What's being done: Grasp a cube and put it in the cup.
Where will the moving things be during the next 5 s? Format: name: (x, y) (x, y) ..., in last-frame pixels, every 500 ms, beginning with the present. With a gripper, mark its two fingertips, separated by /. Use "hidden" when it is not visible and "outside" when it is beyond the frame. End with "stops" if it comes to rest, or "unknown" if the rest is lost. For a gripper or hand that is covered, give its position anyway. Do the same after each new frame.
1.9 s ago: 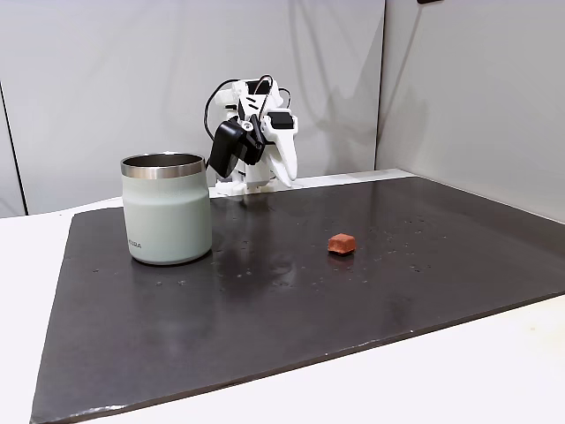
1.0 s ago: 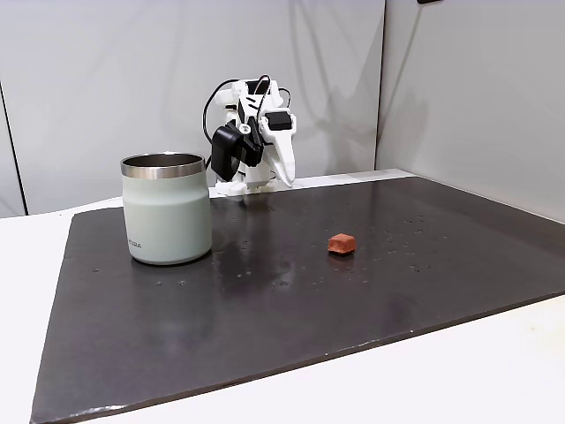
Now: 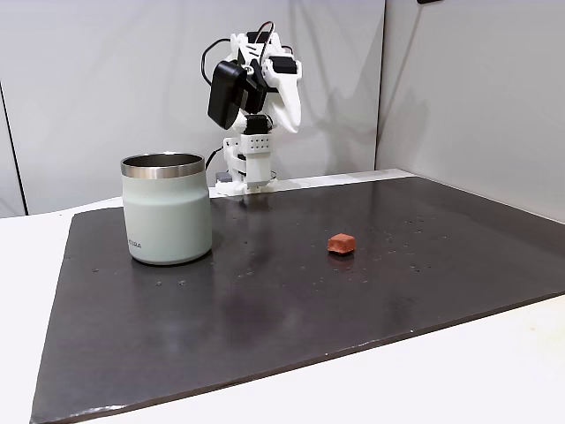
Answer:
gripper: (296, 132)/(296, 132) (297, 127)/(297, 127) (308, 153)/(308, 153) (319, 176)/(319, 176) (326, 186)/(326, 186) (333, 196)/(333, 196) (335, 206)/(343, 207) (335, 207)/(353, 212) (335, 225)/(353, 236) (331, 241)/(349, 255) (338, 249)/(356, 262)

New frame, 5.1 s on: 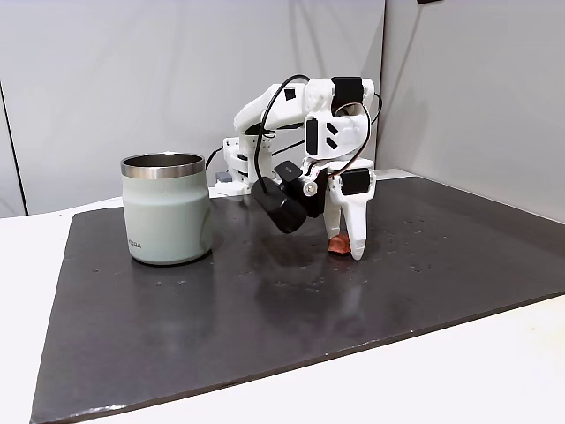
small red-orange cube: (342, 244) (342, 244) (338, 241) (337, 226) (339, 162) (332, 84) (281, 66) (219, 64) (168, 70) (160, 104) (159, 115)
gripper: (337, 250)/(356, 263) (337, 250)/(350, 261) (336, 250)/(343, 255) (337, 235)/(345, 240) (340, 174)/(347, 174) (333, 93)/(340, 84) (308, 83)/(312, 74) (224, 81)/(222, 71) (164, 86)/(159, 76) (161, 116)/(157, 110) (159, 127)/(156, 122)

